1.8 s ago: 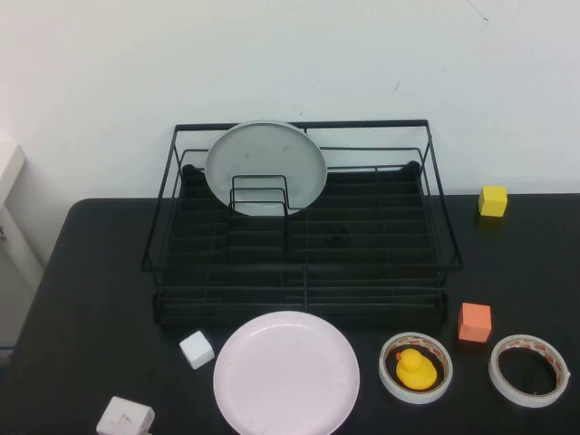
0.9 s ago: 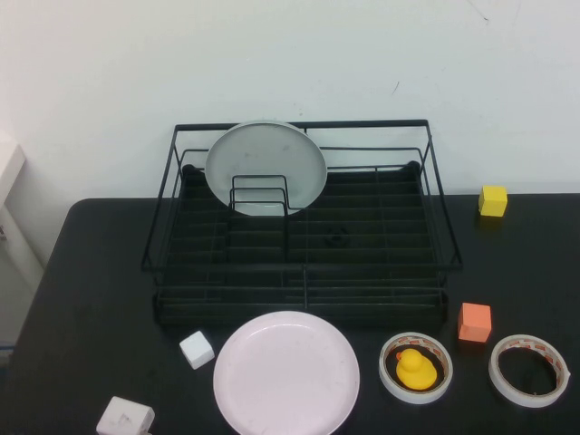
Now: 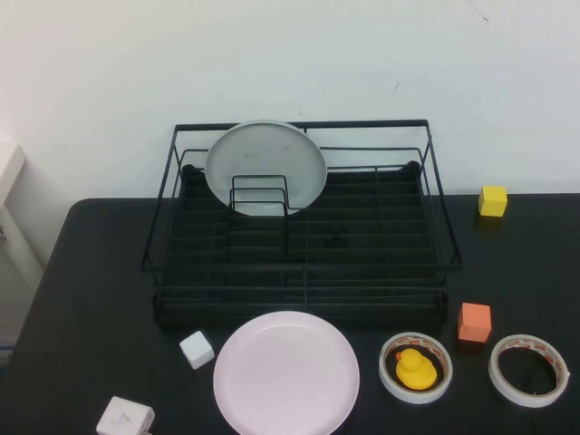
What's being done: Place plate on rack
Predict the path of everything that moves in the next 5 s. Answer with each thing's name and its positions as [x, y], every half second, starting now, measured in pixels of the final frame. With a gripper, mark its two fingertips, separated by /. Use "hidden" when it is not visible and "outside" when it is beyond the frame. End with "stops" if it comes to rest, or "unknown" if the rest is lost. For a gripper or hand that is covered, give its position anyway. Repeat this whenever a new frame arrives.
robot's left gripper: outside outside outside outside [59, 340]/[59, 340] [62, 337]/[62, 337] [69, 338]/[69, 338] [74, 340]/[74, 340] [75, 340]/[75, 340] [79, 336]/[79, 336] [82, 334]/[82, 334]
robot's right gripper: outside outside outside outside [578, 380]/[578, 380] [408, 429]/[408, 429] outside outside [346, 372]/[347, 372] [319, 372]/[340, 364] [342, 375]/[375, 388]

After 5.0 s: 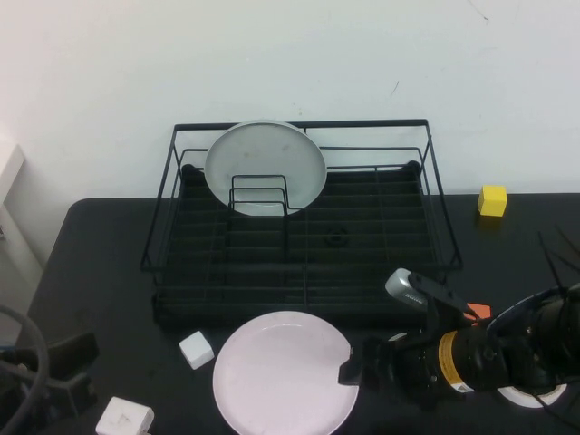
pink plate: [286, 376] [286, 376] [286, 376] [286, 376] [273, 370] [252, 383] [226, 379] [212, 368] [208, 328] [193, 234] [185, 123]
robot's left gripper: [82, 334]/[82, 334] [87, 336]/[87, 336] [89, 336]/[89, 336] [90, 334]/[90, 334] [90, 335]/[91, 335] [101, 367]/[136, 363] [119, 413]/[158, 402] [132, 402]/[137, 401] [137, 364]/[143, 366] [75, 190]/[82, 193] [115, 87]/[121, 92]
robot's right gripper: [342, 375]/[375, 388] [339, 399]/[362, 418] [344, 390]/[366, 408] [343, 397]/[353, 405] [340, 396]/[342, 397] [334, 397]/[336, 397] [313, 371]/[314, 371] [305, 381]/[306, 381] [304, 328]/[322, 331] [442, 334]/[446, 331] [509, 284]/[510, 283]

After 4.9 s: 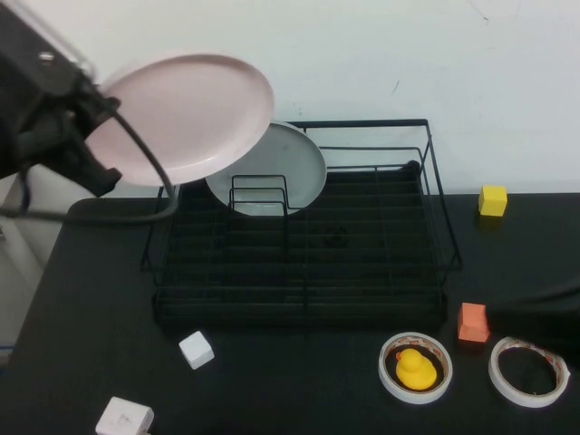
pink plate: [179, 120] [212, 138] [245, 157] [253, 167] [254, 176] [256, 181] stops
robot's left gripper: [103, 88]/[109, 94] [183, 95]/[186, 101] [216, 119]/[219, 123] [216, 120]/[232, 141] [174, 72]/[204, 95] outside outside outside outside outside outside
robot's right gripper: [489, 313]/[489, 312] outside outside outside outside [544, 287]/[544, 287] [562, 269]/[562, 269] outside outside outside outside

